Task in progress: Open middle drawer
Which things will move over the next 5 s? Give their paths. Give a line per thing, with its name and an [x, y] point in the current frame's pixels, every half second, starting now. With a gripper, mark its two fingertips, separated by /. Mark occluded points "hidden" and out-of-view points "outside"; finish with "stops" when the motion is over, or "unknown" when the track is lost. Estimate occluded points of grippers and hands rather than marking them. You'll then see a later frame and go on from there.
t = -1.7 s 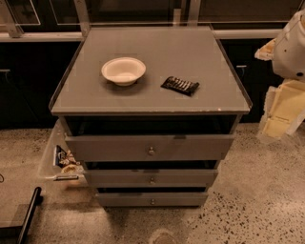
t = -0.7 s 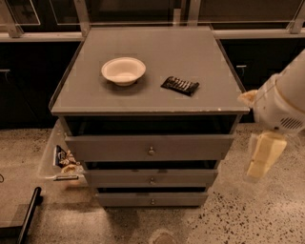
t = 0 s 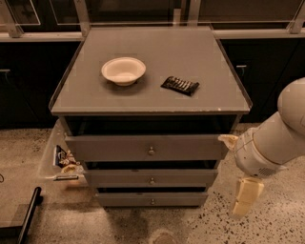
robot gripper: [219, 138]/[236, 217] [218, 140]/[237, 217] [213, 148]/[232, 221] [204, 152]/[224, 218] [201, 159]/[220, 221] [199, 165]/[218, 224] [197, 167]/[213, 224] [194, 169]/[207, 223] [190, 168]/[201, 218] [186, 164]/[195, 212] [183, 162]/[188, 206]

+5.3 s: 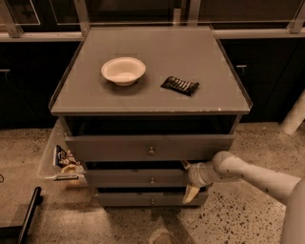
gray drawer with knob: [151, 175] [151, 175] [151, 176] [150, 176] [150, 177] [150, 177] [150, 177] [150, 178] [150, 180] stops
robot gripper: [182, 161]/[185, 203] [180, 163]/[182, 195] [178, 165]/[178, 187] [176, 166]/[176, 182] [176, 168]/[176, 183] [176, 168]/[176, 186] [177, 168]/[178, 193] [178, 166]/[181, 198] [179, 174]/[179, 190] [179, 175]/[179, 191] [180, 177]/[180, 192]

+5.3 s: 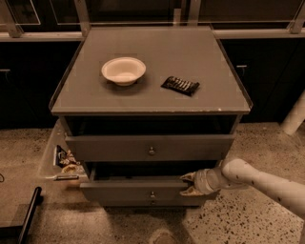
gray drawer with knob: [150, 183] [150, 186] [149, 189] [149, 189] [149, 190] [149, 190] [149, 191] [149, 193] [148, 195] stops
robot gripper: [180, 178]/[180, 193] [184, 184]/[184, 200] [187, 190]/[187, 207] [188, 192]/[188, 208] [189, 193]/[189, 209] [188, 193]/[188, 209] [188, 194]/[190, 220] [193, 196]/[196, 226] [195, 201]/[197, 226] [195, 205]/[196, 224] [197, 199]/[203, 234]

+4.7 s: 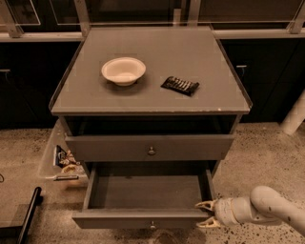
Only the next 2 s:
robot gripper: [195, 205]/[196, 224] [197, 196]/[207, 239] [200, 187]/[213, 240] [203, 179]/[217, 235] [205, 171]/[221, 229]

